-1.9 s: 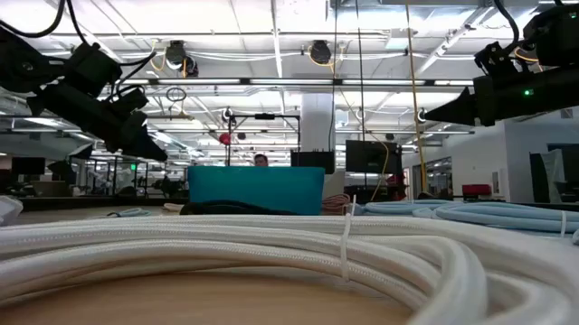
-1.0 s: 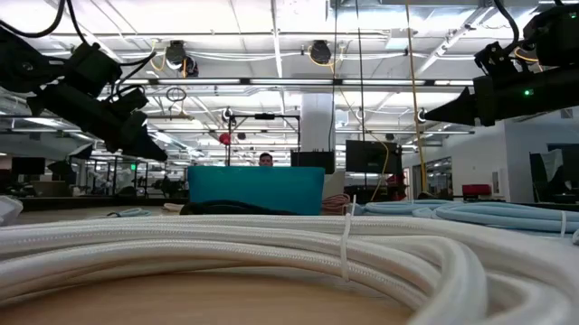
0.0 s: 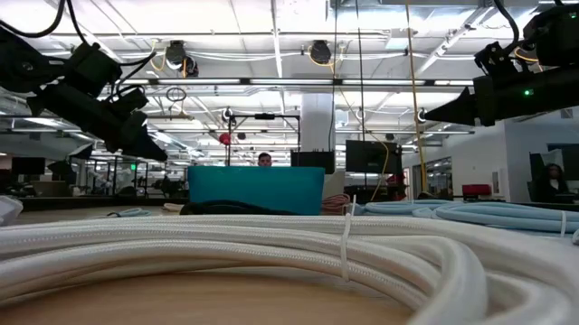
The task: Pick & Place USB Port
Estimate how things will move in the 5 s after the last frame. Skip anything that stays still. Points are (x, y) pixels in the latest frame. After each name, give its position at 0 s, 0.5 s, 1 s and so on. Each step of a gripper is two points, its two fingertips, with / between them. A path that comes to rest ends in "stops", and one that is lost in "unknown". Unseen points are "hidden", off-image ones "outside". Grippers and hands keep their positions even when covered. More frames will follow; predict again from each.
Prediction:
robot's left gripper: (167, 158)/(168, 158) (173, 146)/(174, 145) (178, 133)/(180, 131) (187, 120)/(188, 118) (206, 73)/(206, 73) (208, 92)/(208, 91) (212, 67)/(212, 64) (211, 82)/(211, 80) (208, 100)/(208, 98) (204, 110)/(204, 109) (205, 108)/(206, 106)
robot's right gripper: (427, 125)/(427, 125) (427, 125)/(427, 125) (427, 125)/(427, 125) (426, 116)/(426, 116) (425, 91)/(425, 91) (425, 88)/(425, 88) (425, 87)/(425, 87) (421, 70)/(420, 70) (421, 97)/(421, 93) outside/(567, 140) outside

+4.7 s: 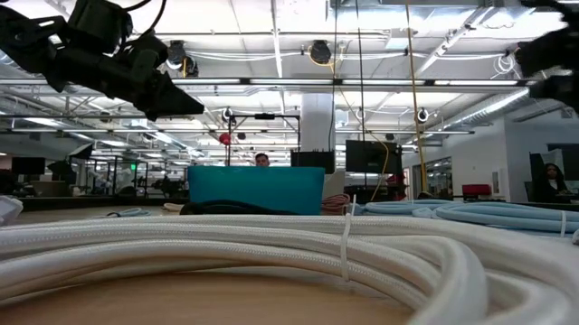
red coiled cable: hidden hidden hidden hidden (523, 204) (397, 122) (310, 119) (271, 133) (262, 127) (253, 125) hidden
light blue coiled cable: (520, 221) (520, 221) (520, 221) (512, 221) (498, 221) stops
robot's left gripper: (205, 110)/(205, 108) (205, 108)/(205, 107) (205, 110)/(205, 108) (205, 110)/(205, 108) (203, 113)/(204, 111) (203, 115)/(203, 113) (201, 120)/(201, 118) (192, 137)/(192, 136) stops
robot's right gripper: outside outside outside outside/(569, 215) (555, 218)/(554, 217) (398, 125)/(399, 125) (303, 120)/(303, 120) (286, 140)/(286, 140) (273, 133)/(273, 133) (267, 132)/(268, 131) (264, 131)/(268, 130)

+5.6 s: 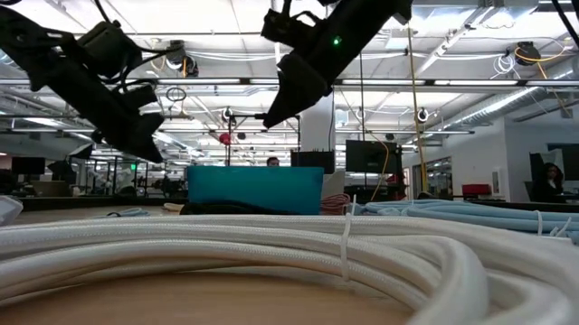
beige coiled cable: (195, 208) (195, 208) (195, 208) (195, 208) (195, 208) (195, 202) (195, 189) (195, 175) (232, 141) (260, 118) (258, 140)
robot's left gripper: (162, 161)/(164, 161) (178, 156)/(184, 160) (205, 168)/(209, 171) (178, 185)/(182, 186) (194, 191)/(197, 196) (198, 209)/(200, 213) (189, 207)/(189, 207) (186, 166)/(186, 166) (209, 130)/(209, 130) (245, 134)/(245, 134) (245, 159)/(245, 159)
robot's right gripper: (267, 124)/(269, 123) (280, 116)/(282, 113) (323, 120)/(324, 116) (376, 38)/(378, 37) (375, 48)/(377, 47) (375, 48)/(377, 48) (377, 55)/(379, 54) (380, 66)/(382, 65) (379, 88)/(382, 87) (372, 99)/(375, 98) (374, 99)/(376, 98)

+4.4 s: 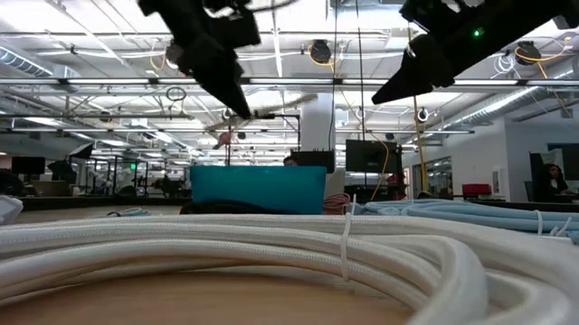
beige coiled cable: (261, 114) (258, 136) (256, 158) hidden hidden hidden hidden hidden hidden hidden hidden
black coiled cable: (241, 211) (241, 211) (241, 211) (241, 211) (241, 211) (241, 211) (241, 211) (241, 211) (248, 211) (253, 211) (255, 211)
robot's left gripper: (246, 120)/(246, 120) (249, 158)/(249, 158) (242, 159)/(242, 159) (248, 157)/(246, 158) (247, 109)/(247, 111) (204, 109)/(197, 102) (174, 130)/(171, 98) (167, 199)/(179, 176) (196, 214)/(208, 199) (218, 203)/(229, 184) (223, 211)/(235, 194)
robot's right gripper: (372, 98)/(374, 98) (374, 99)/(376, 98) (374, 99)/(376, 98) (375, 99)/(376, 98) (392, 126)/(395, 124) (406, 149)/(408, 148) (386, 128)/(388, 128) (388, 132)/(389, 131) (388, 125)/(388, 124) stops

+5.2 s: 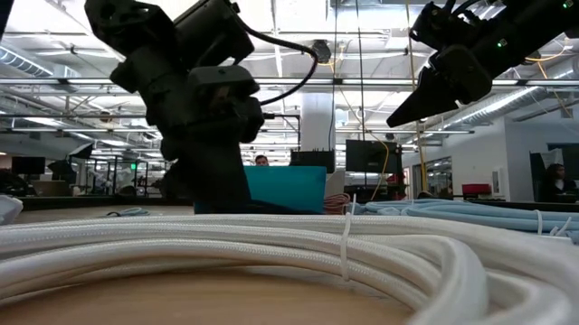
black coiled cable: (257, 211) (260, 160) (277, 106) (246, 126) (253, 114) (261, 101) (265, 98) (272, 94) (282, 82) (294, 56) (304, 2)
robot's left gripper: (231, 226)/(243, 208) (243, 161)/(243, 159) (259, 82)/(259, 82) (242, 102)/(241, 103) (261, 81)/(260, 81) (263, 80)/(263, 81) (257, 81)/(256, 82) (271, 70)/(270, 70) (277, 65)/(276, 67) outside outside
robot's right gripper: (387, 122)/(388, 121) (387, 121)/(388, 121) (386, 120)/(387, 120) (364, 101)/(367, 101) (318, 98)/(322, 103) (290, 71)/(296, 81) (290, 68)/(295, 81) (288, 59)/(293, 74) (292, 68)/(292, 70) (295, 22)/(296, 23) outside

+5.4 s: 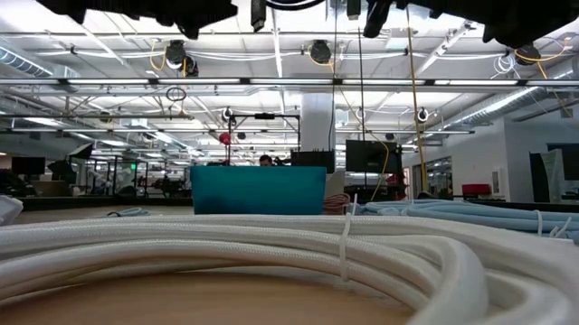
black coiled cable: (299, 0) (302, 4) (300, 19) (294, 49) (301, 90) (305, 105) (299, 127) (303, 146) (303, 152) (300, 158) (298, 164)
robot's left gripper: (238, 11)/(232, 0) (263, 7)/outside (280, 14)/(280, 12) (271, 58)/(271, 57) (290, 103)/(290, 102) (288, 104)/(289, 104) (286, 121)/(287, 121) (292, 146)/(293, 146) (287, 152)/(288, 152) (287, 154)/(287, 153) (288, 166)/(288, 166)

